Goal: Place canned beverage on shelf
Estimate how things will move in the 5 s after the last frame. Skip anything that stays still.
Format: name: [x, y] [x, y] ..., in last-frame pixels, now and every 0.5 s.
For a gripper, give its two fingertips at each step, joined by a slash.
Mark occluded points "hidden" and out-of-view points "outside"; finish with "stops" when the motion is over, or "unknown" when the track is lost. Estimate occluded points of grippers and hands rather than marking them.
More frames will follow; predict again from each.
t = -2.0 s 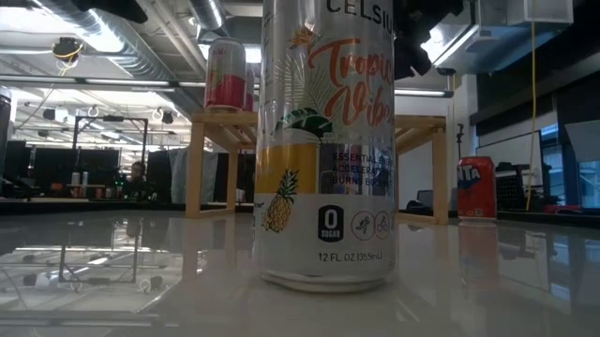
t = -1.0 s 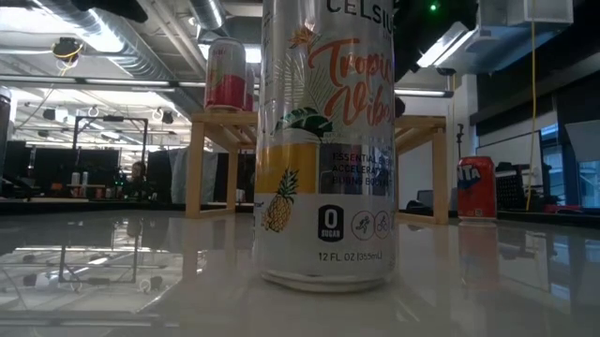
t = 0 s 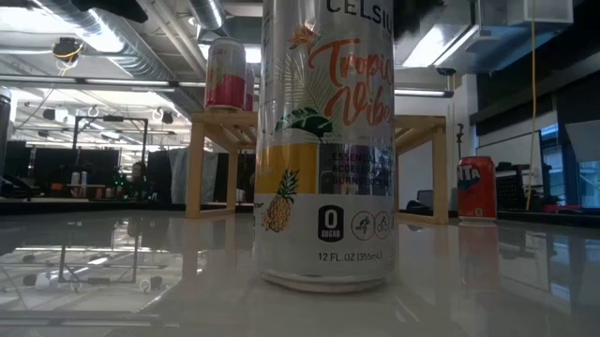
robot's left gripper: [148, 24]/outside [149, 23]/outside [166, 31]/outside [177, 41]/[187, 0] [177, 41]/[188, 1] [177, 41]/[188, 1] [177, 41]/[188, 1] [178, 34]/outside [159, 29]/outside [73, 31]/outside [20, 74]/[2, 49]
robot's right gripper: [294, 98]/[310, 109] outside [276, 6]/[288, 19] [270, 50]/[280, 58] [268, 56]/[279, 64] [264, 56]/[276, 65] [262, 54]/[278, 63] [273, 8]/[286, 22] outside outside outside

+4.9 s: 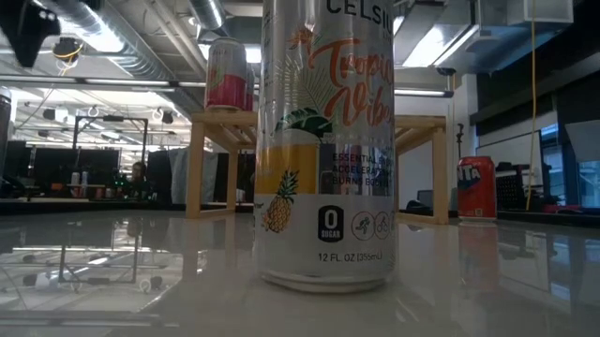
blue and silver Red Bull can: [0, 147] [0, 147] [0, 155] [7, 190] [33, 196] [33, 196] [33, 196] [30, 196] [26, 197] stops
robot's left gripper: [27, 65]/[11, 35] [14, 95]/outside [13, 102]/outside outside outside [53, 108]/[81, 112] [55, 146]/[82, 159] [32, 163]/[58, 179] [21, 174]/[39, 191] [12, 171]/[33, 183] [9, 170]/[25, 182]

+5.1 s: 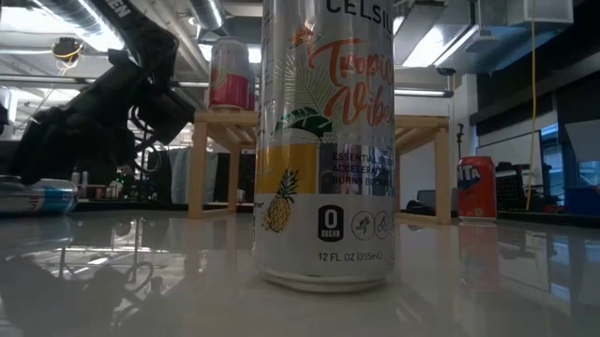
blue and silver Red Bull can: [24, 197] [24, 197] [24, 197] [22, 197] [19, 195] [20, 190] [20, 185] [49, 158] [100, 112] [131, 64] hidden
robot's left gripper: [6, 169]/[21, 181] [5, 168]/[19, 178] [28, 166]/[49, 182] [18, 174]/[37, 193] [4, 183]/[17, 202] outside/[8, 198] [17, 182]/[36, 187] [40, 155]/[60, 153] [93, 119]/[110, 102] [146, 39]/[149, 1] outside

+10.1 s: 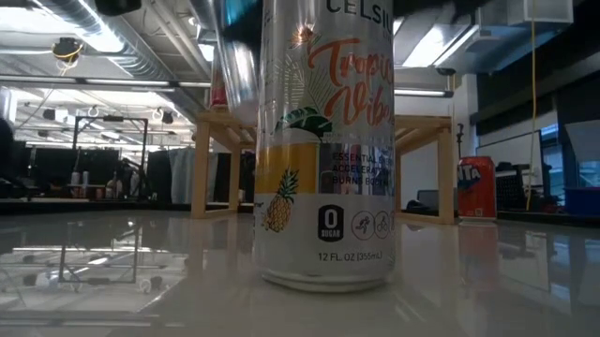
blue and silver Red Bull can: [246, 52] [226, 126] [222, 157] [226, 158] [231, 158] [231, 158] [231, 158] [231, 158] [231, 158] [231, 158] [235, 148]
robot's left gripper: outside outside outside outside [175, 1]/outside [191, 14]/outside [234, 55]/outside [276, 14]/outside [256, 32]/outside [229, 103]/[280, 75] [219, 126]/[260, 107]
robot's right gripper: [230, 30]/[248, 51] [208, 110]/[229, 124] [203, 142]/[225, 152] [198, 143]/[229, 156] [213, 91]/[240, 111] outside/[307, 19] outside outside outside outside outside

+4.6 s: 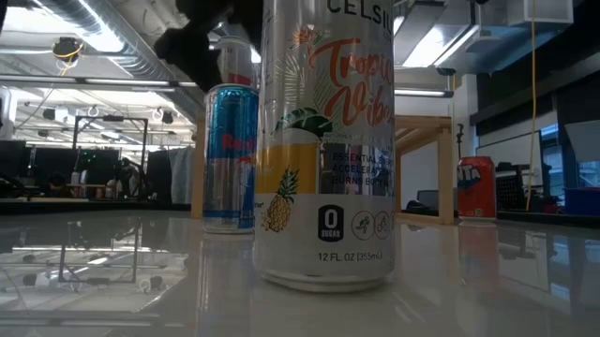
blue and silver Red Bull can: [231, 158] [236, 146] [244, 127] [261, 81] [273, 48] [273, 58] [273, 62] [274, 63] [275, 63] hidden hidden
robot's left gripper: [228, 110]/[277, 85] [221, 126]/[256, 108] [246, 93]/[257, 77] outside [265, 27]/[265, 13] [262, 46]/[262, 33] [262, 58]/[262, 47] [266, 59]/[266, 47] [266, 62]/[267, 51] [268, 51]/[269, 38] outside
robot's right gripper: outside outside outside outside outside/[425, 4] stops

